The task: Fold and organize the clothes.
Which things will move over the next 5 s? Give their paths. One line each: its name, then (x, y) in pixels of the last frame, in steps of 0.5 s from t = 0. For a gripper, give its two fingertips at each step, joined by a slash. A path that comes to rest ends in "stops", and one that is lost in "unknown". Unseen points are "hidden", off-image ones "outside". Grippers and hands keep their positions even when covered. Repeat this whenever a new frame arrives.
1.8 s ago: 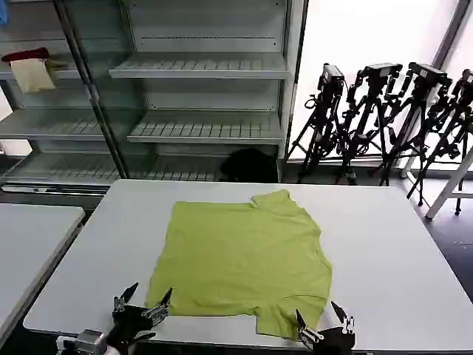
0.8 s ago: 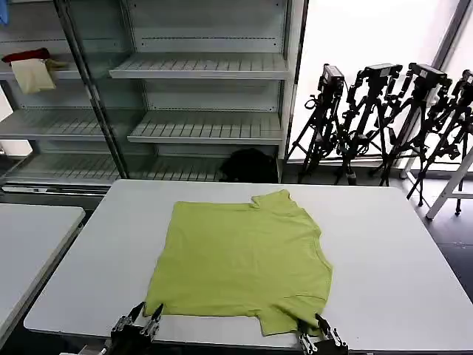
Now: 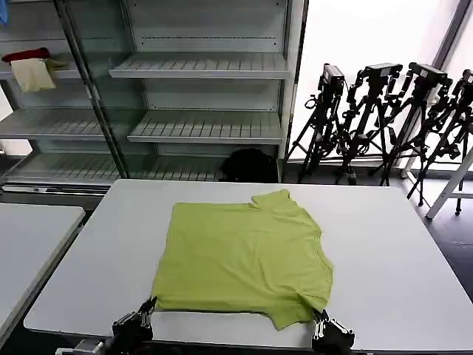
green T-shirt: (248, 257) (250, 243) (249, 240) (248, 238) (248, 238) (248, 238) (248, 238) (249, 239) (246, 248) (238, 261) (233, 268)
robot's left gripper: (156, 294)/(156, 294) (159, 255)/(159, 255) (164, 247)/(164, 247) (156, 248)/(181, 248) (151, 247)/(177, 247) (151, 253)/(178, 253) (168, 262)/(168, 262) (170, 267)/(170, 267) (164, 271)/(164, 271) (142, 287)/(142, 287) (120, 300)/(151, 299)
robot's right gripper: (314, 289)/(314, 289) (306, 268)/(306, 268) (302, 255)/(305, 255) (290, 239)/(316, 237) (299, 237)/(325, 234) (311, 253)/(337, 251) (324, 265)/(324, 265) (325, 267)/(325, 267) (321, 280)/(321, 280) (318, 296)/(318, 296) (302, 304)/(331, 300)

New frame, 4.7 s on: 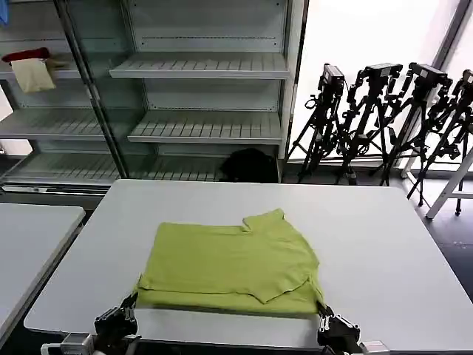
green T-shirt: (234, 266) (232, 268) (231, 271) (231, 271) (231, 271) (231, 271) (231, 271) (231, 271) (229, 271) (230, 280) (231, 288)
robot's left gripper: (133, 293)/(140, 293) (118, 298)/(150, 296) (122, 260)/(152, 258) (148, 221)/(173, 223) (153, 217)/(176, 220) (152, 221)/(172, 223) (166, 229)/(166, 229) (168, 227)/(168, 227) (160, 221)/(160, 221) (154, 243)/(154, 243) (153, 262)/(153, 262)
robot's right gripper: (302, 303)/(331, 300) (304, 291)/(335, 287) (298, 249)/(327, 245) (284, 213)/(309, 211) (271, 208)/(293, 206) (265, 213)/(283, 211) (274, 216)/(274, 216) (272, 214)/(272, 214) (278, 218)/(278, 218) (284, 250)/(284, 250) (288, 265)/(288, 265)

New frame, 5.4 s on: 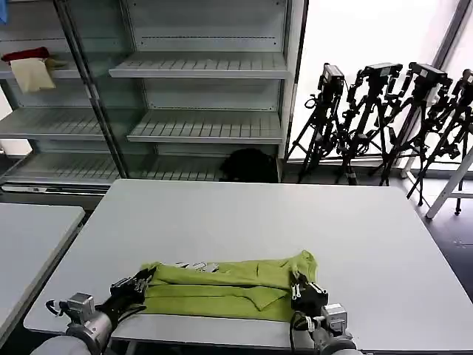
green T-shirt: (231, 290) (231, 290) (231, 290) (233, 290) (214, 287) (185, 281) (176, 278) (188, 281) (200, 283) stops
robot's left gripper: (141, 265)/(166, 269) (137, 263)/(163, 265) (142, 273)/(148, 273) (150, 280)/(150, 280) (145, 270)/(145, 270) (83, 245)/(83, 245) (151, 240)/(151, 240) (223, 261)/(223, 261) (225, 265)/(252, 270) (238, 272)/(265, 276) (213, 253)/(240, 255)
robot's right gripper: (282, 272)/(309, 265) (298, 256)/(327, 250) (318, 225)/(348, 224) (328, 217)/(359, 217) (338, 214)/(369, 215) (339, 217)/(370, 219) (340, 223)/(371, 225) (337, 225)/(367, 227) (336, 227)/(367, 229) stops

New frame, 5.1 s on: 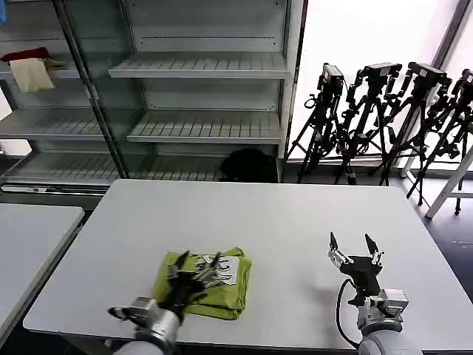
green T-shirt: (202, 283) (202, 283) (202, 283) (197, 281) (193, 278) (172, 273) (141, 266) (109, 259) (146, 254) (183, 250) (220, 246)
robot's left gripper: (192, 251)/(219, 251) (139, 260)/(164, 258) (150, 268)/(171, 266) (167, 274)/(167, 274) (169, 270)/(169, 270) (109, 251)/(109, 251) (37, 208)/(37, 208) (147, 251)/(147, 251) (228, 241)/(229, 241) (247, 224)/(272, 230) (216, 218)/(243, 222)
robot's right gripper: (332, 229)/(362, 230) (333, 232)/(362, 233) (335, 233)/(364, 235) (337, 232)/(366, 235) (341, 232)/(370, 236) (343, 234)/(372, 238) (347, 240)/(376, 244) (352, 249)/(381, 254) (344, 247)/(373, 251) (321, 248)/(349, 250) (272, 242)/(296, 246)

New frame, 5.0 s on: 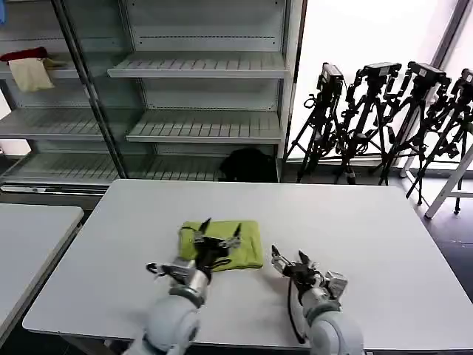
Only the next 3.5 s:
green T-shirt: (220, 246) (216, 246) (213, 246) (239, 250) (258, 251) stops
robot's left gripper: (216, 218)/(243, 222) (148, 227)/(176, 227) (135, 236)/(165, 235) (138, 240)/(167, 239) (140, 244)/(169, 242) (137, 239)/(165, 237) (116, 236)/(143, 234) (104, 232)/(130, 230)
robot's right gripper: (272, 242)/(296, 246) (242, 236)/(242, 236) (243, 240)/(243, 240) (271, 242)/(272, 242) (286, 235)/(309, 240) (341, 225)/(370, 224) (377, 228)/(408, 225) (387, 230)/(418, 226)

